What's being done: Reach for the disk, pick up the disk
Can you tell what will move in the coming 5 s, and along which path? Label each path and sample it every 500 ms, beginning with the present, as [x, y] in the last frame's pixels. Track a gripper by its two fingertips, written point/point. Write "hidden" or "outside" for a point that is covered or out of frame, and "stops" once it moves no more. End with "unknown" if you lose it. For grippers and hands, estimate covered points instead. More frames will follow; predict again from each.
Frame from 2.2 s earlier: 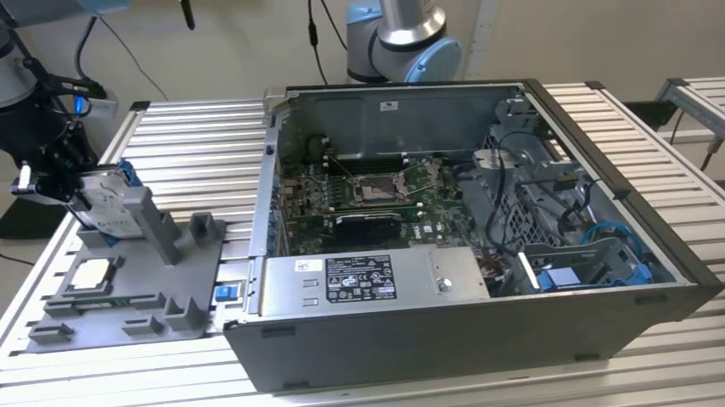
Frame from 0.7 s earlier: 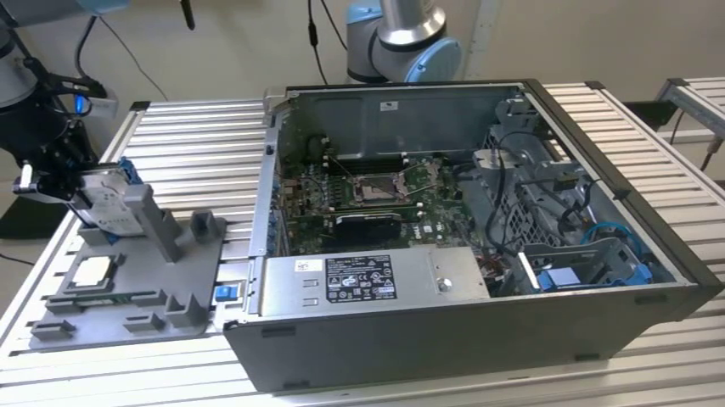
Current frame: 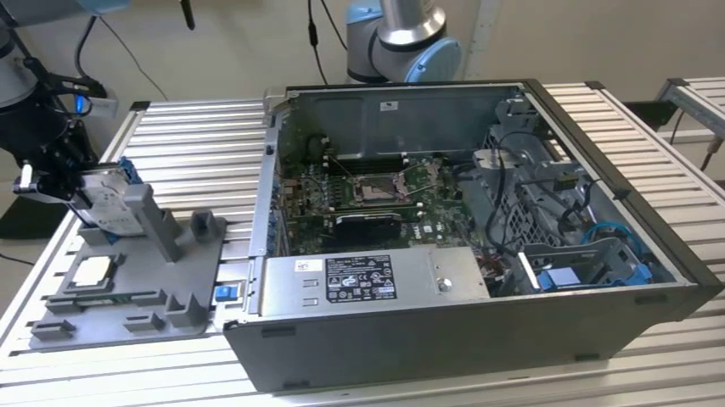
hard disk in blue caddy: [114, 202] [114, 202] [114, 202] [112, 200] [110, 197] [108, 194] [106, 193] [105, 191] [103, 188] [101, 185] [99, 182]
gripper: [87, 205]/[87, 205] [87, 205]/[87, 205] [87, 205]/[87, 205] [85, 203]/[85, 203] [83, 200]/[83, 200] [81, 197]/[81, 197] [79, 195]/[79, 195] [78, 194]/[78, 194] [77, 192]/[77, 192] [74, 189]/[74, 189] [72, 186]/[72, 186]

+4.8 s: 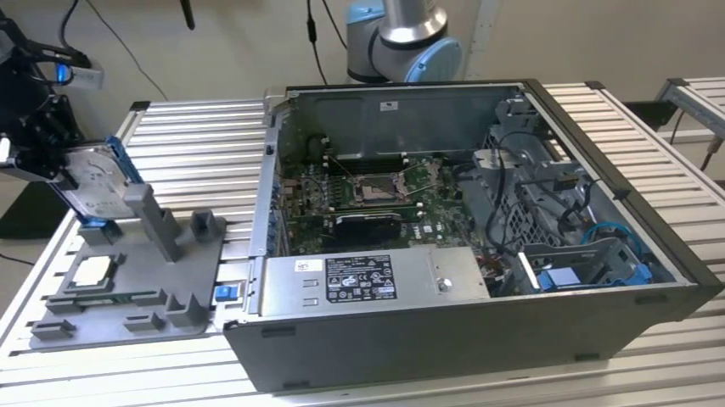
hard disk in blue caddy: [100, 183] [98, 180] [95, 176] [93, 173] [91, 171] [89, 168] [88, 166] [86, 164] [84, 161] [82, 157] [79, 153]
gripper: [73, 187]/[73, 187] [70, 183]/[70, 183] [67, 180]/[67, 180] [65, 176]/[65, 176] [63, 174]/[63, 174] [61, 172]/[61, 172] [60, 171]/[60, 171] [59, 168]/[59, 168] [56, 165]/[56, 165] [53, 161]/[53, 161] [50, 157]/[50, 157]

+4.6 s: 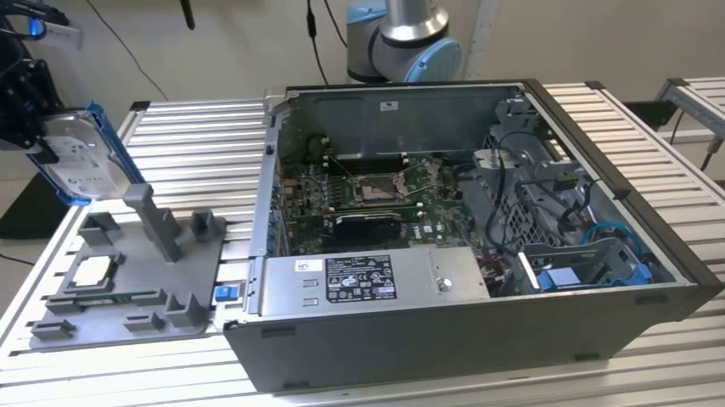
hard disk in blue caddy: [82, 156] [79, 152] [76, 148] [74, 144] [72, 141] [70, 139] [68, 137] [67, 136] [66, 133] [63, 129] [60, 125]
gripper: [52, 161]/[52, 161] [49, 157]/[49, 157] [47, 153]/[47, 153] [44, 150]/[44, 150] [42, 147]/[42, 147] [40, 144]/[40, 144] [38, 142]/[38, 142] [37, 141]/[37, 141] [35, 138]/[35, 138] [32, 134]/[32, 134] [28, 129]/[28, 129]

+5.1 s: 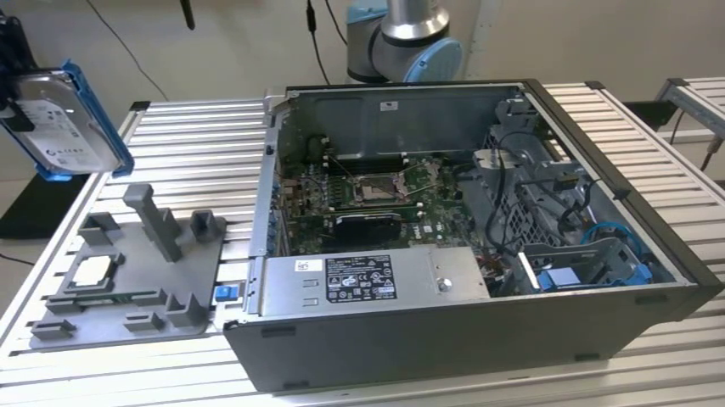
hard disk in blue caddy: [59, 124] [56, 119] [53, 115] [50, 110] [48, 106] [44, 101] [40, 96] [37, 89] [33, 82] [26, 71] [20, 61]
gripper: [28, 129]/[28, 129] [24, 124]/[24, 124] [20, 120]/[20, 120] [17, 115]/[17, 115] [13, 110]/[13, 110] [9, 105]/[9, 105] [5, 100]/[5, 100] [1, 94]/[1, 94] outside outside outside

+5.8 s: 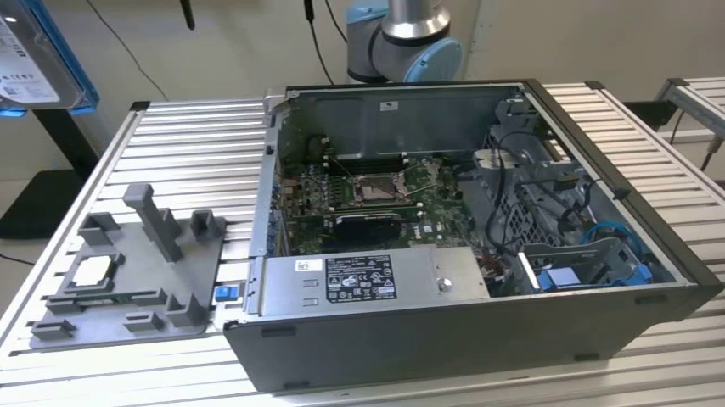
hard disk in blue caddy: [10, 44] [6, 34] [2, 23] [0, 14] [0, 11] [0, 11] [0, 10] [6, 10] [18, 9] [31, 9] [44, 8]

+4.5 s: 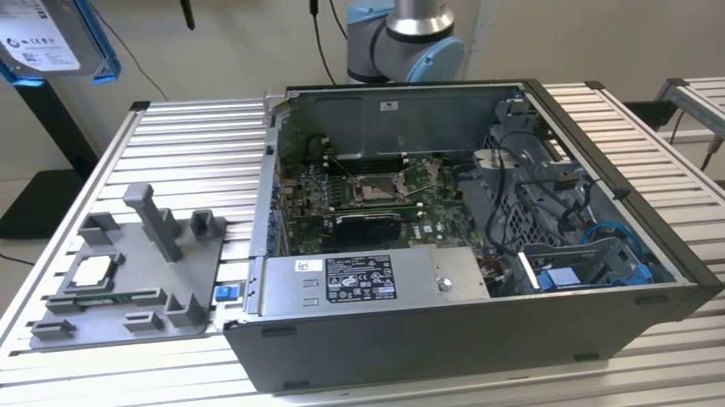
hard disk in blue caddy: [31, 9] [44, 8] [58, 8] [72, 7] [86, 7] [102, 6] [117, 6] [133, 5] [149, 4] [167, 4] [185, 3]
gripper: outside outside [9, 2]/[9, 2] [27, 2]/[27, 2] [44, 2]/[44, 2] [61, 1]/[61, 1] [78, 1]/[78, 1] [97, 1]/[97, 1] [116, 0]/[116, 0] outside outside

